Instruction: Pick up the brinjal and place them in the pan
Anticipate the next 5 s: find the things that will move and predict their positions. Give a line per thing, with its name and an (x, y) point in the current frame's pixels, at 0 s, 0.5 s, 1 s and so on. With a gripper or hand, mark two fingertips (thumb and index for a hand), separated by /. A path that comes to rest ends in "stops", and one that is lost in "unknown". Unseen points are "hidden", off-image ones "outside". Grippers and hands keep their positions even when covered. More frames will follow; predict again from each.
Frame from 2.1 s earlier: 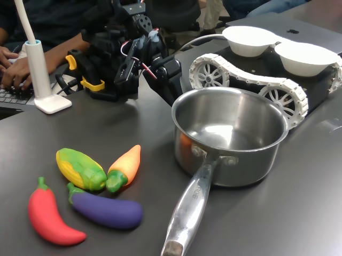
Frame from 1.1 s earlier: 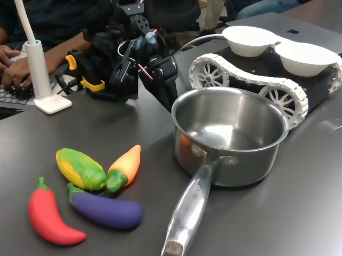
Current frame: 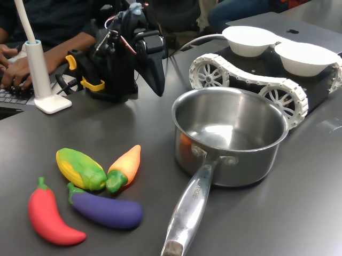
black robot gripper: (161, 95)/(160, 95) (152, 90)/(151, 90) (138, 95)/(137, 96) (123, 100)/(123, 101) (112, 109)/(113, 111) (104, 113)/(105, 118) (97, 106)/(97, 115) (89, 103)/(89, 116) (76, 119)/(77, 130) (65, 140)/(75, 146) (59, 154)/(77, 158)

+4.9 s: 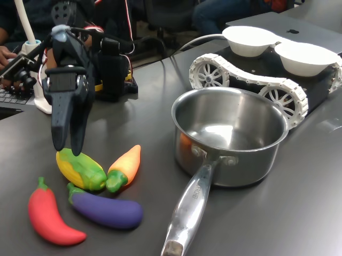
yellow and green toy corn: (81, 169) (81, 169) (81, 169) (81, 169) (81, 170) (81, 170) (74, 174) (66, 178) (61, 179) (62, 174) (61, 175)
black robot gripper: (59, 150)/(76, 155) (60, 173)/(81, 171) (62, 188)/(87, 182) (70, 198)/(95, 189) (69, 207)/(96, 195) (69, 216)/(96, 202) (80, 223)/(103, 205) (90, 230)/(109, 207) (88, 228)/(105, 206) (92, 223)/(102, 203) (96, 216)/(100, 201)

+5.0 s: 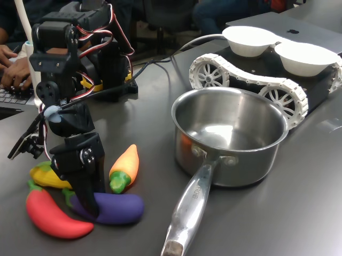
purple toy brinjal: (105, 207) (102, 202) (88, 183) (81, 151) (100, 93) (143, 57) (185, 41) (220, 49) (236, 76) (239, 93) (243, 108)
yellow and green toy corn: (61, 175) (67, 171) (68, 164) (70, 164) stops
black robot gripper: (96, 216)/(100, 201) (93, 209)/(97, 194) (77, 189)/(83, 175) (69, 155)/(76, 144) (90, 96)/(96, 87) (137, 58)/(134, 52) (182, 42)/(174, 38) (221, 50)/(210, 49) (239, 78)/(227, 76) (242, 95)/(229, 93) (247, 111)/(234, 106)

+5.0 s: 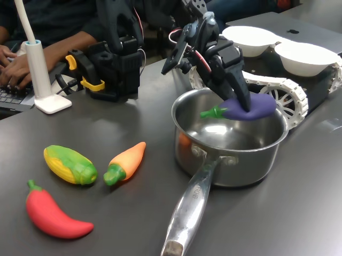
purple toy brinjal: (243, 108) (244, 108) (247, 109) (242, 129) (237, 145) stops
black robot gripper: (247, 111)/(234, 106) (248, 112)/(235, 107) (259, 108)/(236, 107) (271, 78)/(245, 99) (277, 51)/(250, 86) (259, 37)/(242, 58) (240, 23)/(235, 29) (216, 36)/(214, 38) (200, 63)/(198, 65) (191, 89)/(189, 90) (186, 104)/(183, 104)
human hand on the left: (17, 55)/(11, 66) outside outside outside (3, 61)/(2, 68) (8, 59)/(5, 68) (13, 56)/(7, 68) (17, 55)/(11, 66) (15, 56)/(11, 66) outside (19, 54)/(12, 66)

